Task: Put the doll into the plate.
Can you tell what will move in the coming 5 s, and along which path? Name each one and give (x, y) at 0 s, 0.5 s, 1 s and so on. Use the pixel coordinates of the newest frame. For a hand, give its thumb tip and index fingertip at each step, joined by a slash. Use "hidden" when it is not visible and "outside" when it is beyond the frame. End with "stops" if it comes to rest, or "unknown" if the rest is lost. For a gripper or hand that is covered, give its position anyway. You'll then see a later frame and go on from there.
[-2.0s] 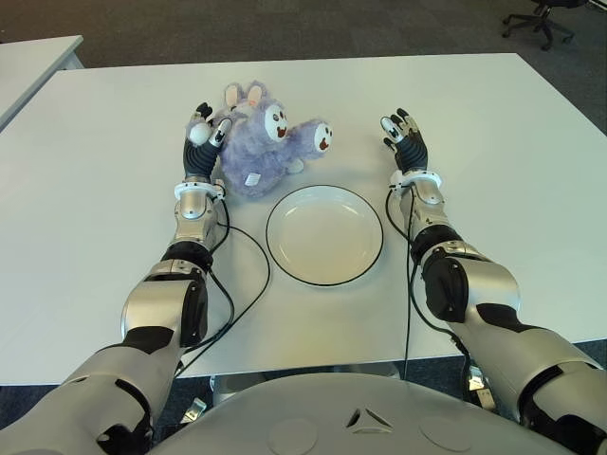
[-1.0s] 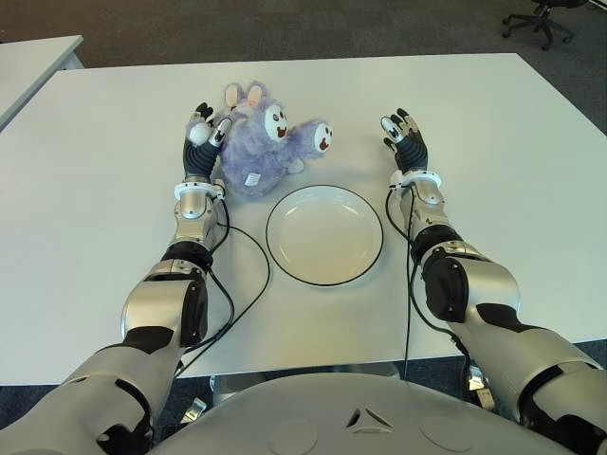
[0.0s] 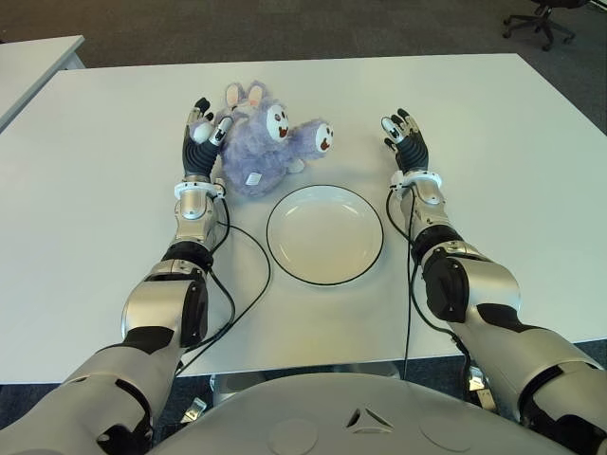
left robot hand: (229, 118)/(204, 99) (229, 118)/(203, 97) (230, 118)/(203, 95) (231, 118)/(203, 94) (233, 120)/(204, 94) (234, 121)/(206, 95) (233, 121)/(206, 94) (233, 123)/(206, 94) (233, 129)/(208, 96) (231, 132)/(207, 95) (228, 135)/(204, 93)

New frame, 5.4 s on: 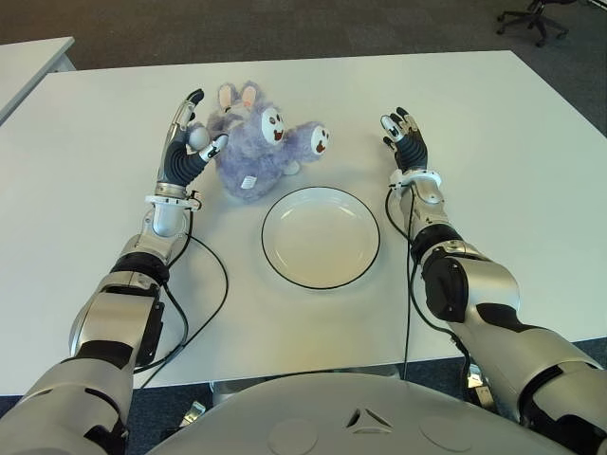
left robot hand: (226, 136)/(201, 91) (223, 143)/(198, 96) (225, 145)/(202, 99) (219, 138)/(196, 100) (216, 133)/(197, 98) (214, 128)/(199, 98) (215, 126)/(207, 103) (217, 125)/(216, 109) (216, 125)/(222, 114) (214, 126)/(226, 120) (221, 127)/(230, 121)

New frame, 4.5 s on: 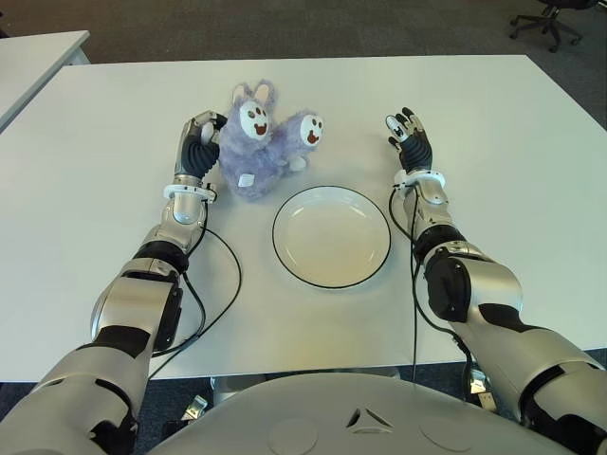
left robot hand: (214, 126)/(226, 120) (221, 127)/(230, 121) (227, 128)/(234, 122) (226, 126)/(233, 121) (225, 125)/(233, 119) (224, 124)/(232, 118) (223, 122)/(229, 116) stops

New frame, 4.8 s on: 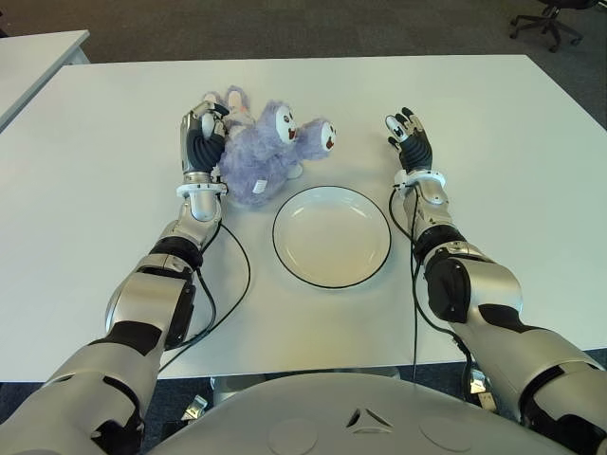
purple plush rabbit doll: (262, 150) (263, 149) (263, 148) (264, 147) (264, 146) (265, 145) (266, 144) (266, 141) (265, 139) (265, 136) (267, 134)
left robot hand: (222, 119)/(229, 113) (223, 119)/(230, 112) (224, 118)/(231, 110) (225, 117)/(232, 109) (226, 116)/(234, 108) (227, 113)/(235, 106) (228, 110)/(237, 103) (229, 107)/(237, 99) (228, 102)/(236, 93) (226, 97)/(234, 88) (230, 93)/(238, 84)

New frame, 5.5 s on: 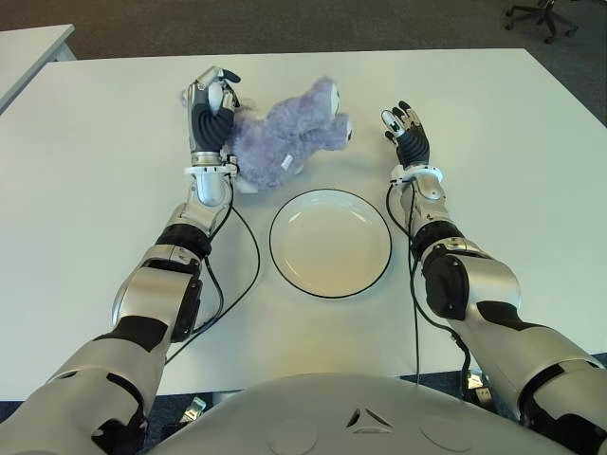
purple plush rabbit doll: (267, 133) (268, 132) (268, 130) (268, 127) (268, 125) (270, 121) (276, 116) (283, 115) (288, 120) (295, 124) (302, 130)
left robot hand: (230, 90)/(240, 81) (232, 87)/(242, 77) (233, 83)/(244, 73) (236, 78)/(247, 67) (239, 72)/(251, 61) (242, 65)/(254, 54) (248, 57)/(261, 44) (255, 53)/(268, 40) (263, 56)/(278, 43) (270, 58)/(285, 45) (276, 65)/(292, 52)

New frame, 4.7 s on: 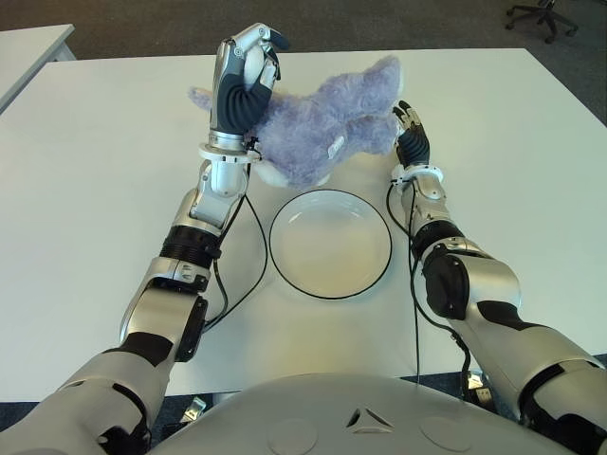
purple plush rabbit doll: (299, 125) (304, 134) (309, 142) (312, 151) (314, 159) (315, 167) (315, 171) (315, 173) (317, 178) (318, 181) (317, 184)
left robot hand: (272, 60)/(287, 46) (278, 68)/(295, 55) (284, 77)/(302, 64) (287, 86)/(306, 73) (289, 94)/(308, 82) (291, 102)/(310, 89) (293, 107)/(311, 95) (293, 111)/(311, 99) (296, 116)/(315, 104) (300, 120)/(319, 108) (302, 124)/(321, 114)

